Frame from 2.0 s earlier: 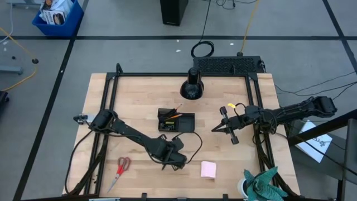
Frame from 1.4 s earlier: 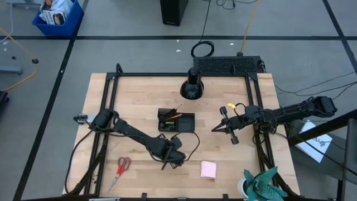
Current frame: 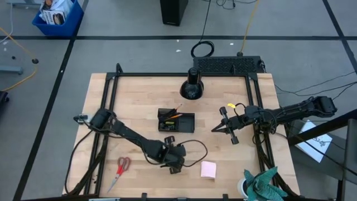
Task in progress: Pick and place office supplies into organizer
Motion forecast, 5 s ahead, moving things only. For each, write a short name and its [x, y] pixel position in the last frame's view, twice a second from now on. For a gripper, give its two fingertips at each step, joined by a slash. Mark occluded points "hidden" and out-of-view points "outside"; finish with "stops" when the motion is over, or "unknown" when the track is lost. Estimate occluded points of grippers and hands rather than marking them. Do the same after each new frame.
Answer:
robot's left gripper: [181, 153]/[181, 154] [176, 122]/[176, 123] [171, 109]/[171, 110] [172, 108]/[173, 109] [173, 112]/[173, 113] [173, 110]/[173, 111] [172, 106]/[173, 113] [166, 113]/[167, 121] [163, 138]/[165, 147] [168, 147]/[168, 157] [175, 138]/[175, 148]
robot's right gripper: [212, 130]/[212, 130] [212, 130]/[212, 130] [210, 125]/[210, 125] [211, 122]/[211, 122] [211, 122]/[211, 122] [211, 122]/[211, 122] [211, 122]/[211, 122] [211, 122]/[211, 122] [212, 126]/[212, 126] [212, 133]/[212, 132] [212, 142]/[212, 141]

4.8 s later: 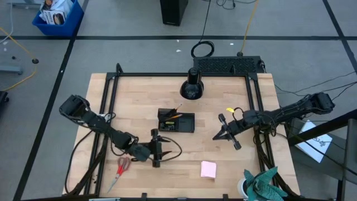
robot's left gripper: [171, 142]/[172, 151] [176, 138]/[177, 147] [178, 138]/[177, 147] [167, 136]/[169, 145] [143, 147]/[147, 155] [124, 156]/[130, 162] [121, 163]/[128, 166] stops
robot's right gripper: [213, 138]/[213, 138] [210, 141]/[210, 141] [209, 142]/[209, 141] [209, 142]/[209, 141] [209, 140]/[209, 140] [212, 130]/[212, 129] [212, 127]/[212, 127] stops

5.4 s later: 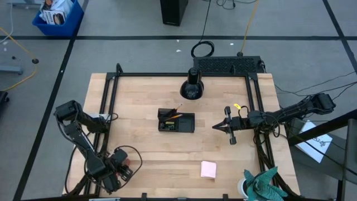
red-handled scissors: [120, 171] [120, 171] [120, 171] [123, 169] [129, 164] [147, 146] [165, 128] [169, 116] [171, 111] stops
robot's left gripper: [121, 163]/[127, 168] [122, 163]/[126, 166] [123, 162]/[126, 165] [124, 163]/[127, 165] [134, 162]/[135, 163] [151, 154]/[151, 154] [168, 134]/[168, 135] [172, 109]/[171, 110] [174, 109]/[174, 109] stops

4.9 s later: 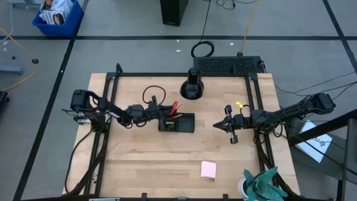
robot's left gripper: [174, 107]/[174, 108] [174, 108]/[174, 109] [174, 110]/[175, 112] [174, 107]/[175, 113] [168, 104]/[170, 110] [169, 142]/[169, 142] [181, 173]/[181, 173] [193, 176]/[193, 177] [192, 170]/[192, 170] stops
robot's right gripper: [213, 124]/[213, 124] [214, 124]/[213, 124] [214, 124]/[214, 124] [214, 124]/[214, 124] [213, 125]/[213, 125] [212, 127]/[212, 126] [215, 140]/[215, 140] [213, 152]/[213, 151] [210, 160]/[210, 160] [214, 166]/[214, 166] [219, 171]/[219, 171]

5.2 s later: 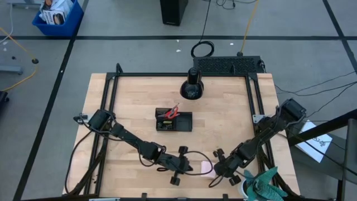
pink sticky note pad: [209, 169] [204, 168] [198, 161] [194, 154] [195, 154] [196, 154] [195, 153] [195, 153] [195, 151] [195, 149] [196, 148]
thin stack of pink sticky notes: [209, 169] [204, 168] [198, 161] [194, 154] [195, 154] [196, 154] [195, 153] [194, 152] [193, 146] [191, 136] [188, 127]
robot's left gripper: [194, 170]/[194, 170] [194, 168]/[194, 169] [186, 166]/[186, 167] [187, 161]/[187, 162] [189, 156]/[184, 162] [190, 156]/[186, 161] [191, 153]/[186, 159] [191, 151]/[188, 156] [190, 154]/[189, 155] [193, 147]/[193, 148] [191, 131]/[191, 131]
robot's right gripper: [219, 173]/[219, 173] [212, 175]/[212, 175] [200, 170]/[200, 169] [196, 167]/[196, 167] [198, 154]/[198, 153] [203, 146]/[203, 146] [202, 149]/[202, 149] [200, 154]/[200, 154] [200, 154]/[200, 154] [201, 153]/[201, 153] [202, 152]/[202, 152]

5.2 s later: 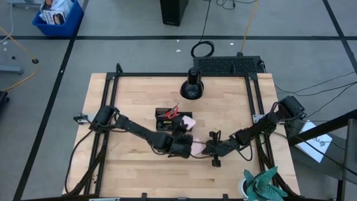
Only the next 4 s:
robot's left gripper: [188, 125]/[188, 125] [184, 121]/[184, 121] [182, 118]/[182, 118] [183, 120]/[183, 123] [183, 121]/[184, 128] [190, 125]/[190, 130] [190, 145]/[190, 146] [188, 149]/[188, 149] [189, 142]/[189, 142]
robot's right gripper: [202, 153]/[202, 152] [202, 153]/[202, 152] [202, 153]/[202, 152] [202, 153]/[202, 153] [202, 153]/[202, 153] [202, 154]/[202, 154] [203, 155]/[203, 155] [203, 156]/[203, 156] [205, 160]/[204, 157]

